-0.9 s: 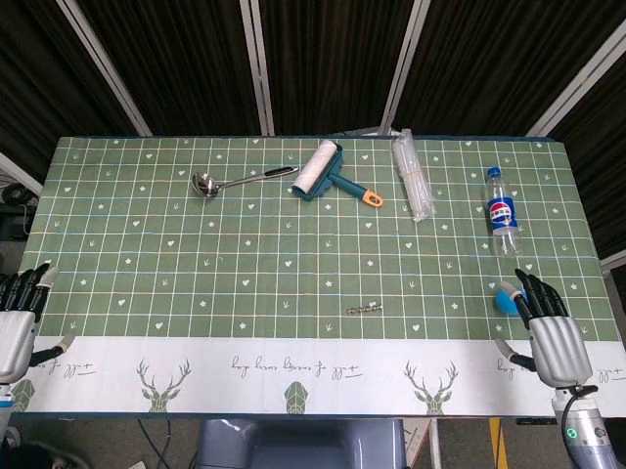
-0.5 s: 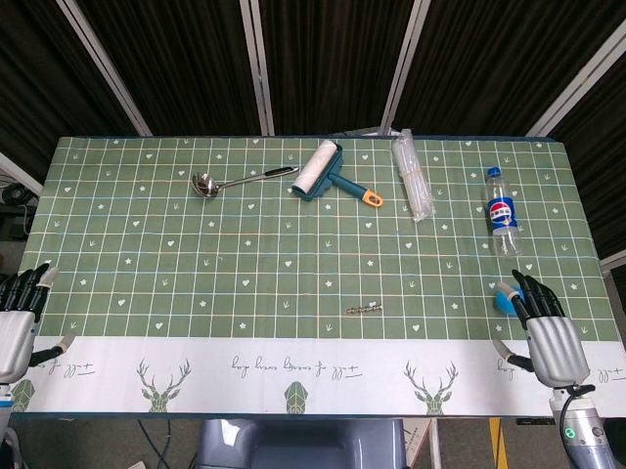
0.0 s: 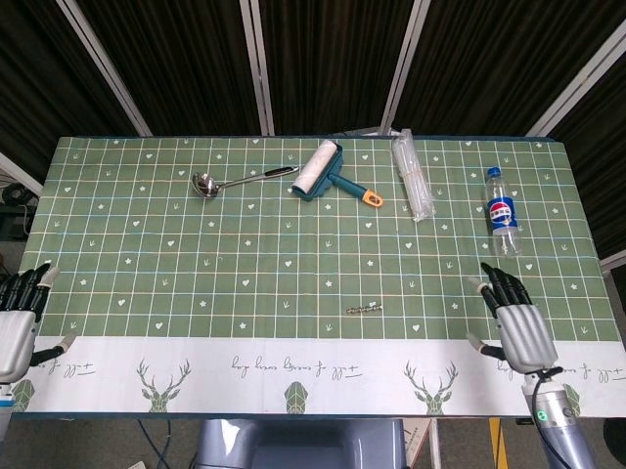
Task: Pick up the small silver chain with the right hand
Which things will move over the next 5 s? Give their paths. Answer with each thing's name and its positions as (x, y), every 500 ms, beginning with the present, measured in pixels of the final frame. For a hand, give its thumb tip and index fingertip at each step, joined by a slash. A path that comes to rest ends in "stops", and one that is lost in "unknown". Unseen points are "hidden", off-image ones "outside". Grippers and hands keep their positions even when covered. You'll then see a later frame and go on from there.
small silver chain: (364, 309) (364, 309) (364, 309) (364, 309) (364, 309) (364, 309) (365, 311) (363, 308) (367, 297) (378, 275) (395, 250)
right robot hand: (468, 335)/(468, 278) (408, 321)/(413, 279) (380, 318)/(383, 292) (362, 316)/(362, 301) (355, 314)/(356, 302) (352, 313)/(353, 303) (352, 314)/(352, 305) (349, 311)/(349, 304) (352, 300)/(352, 293) (364, 278)/(364, 271) (382, 253)/(383, 246)

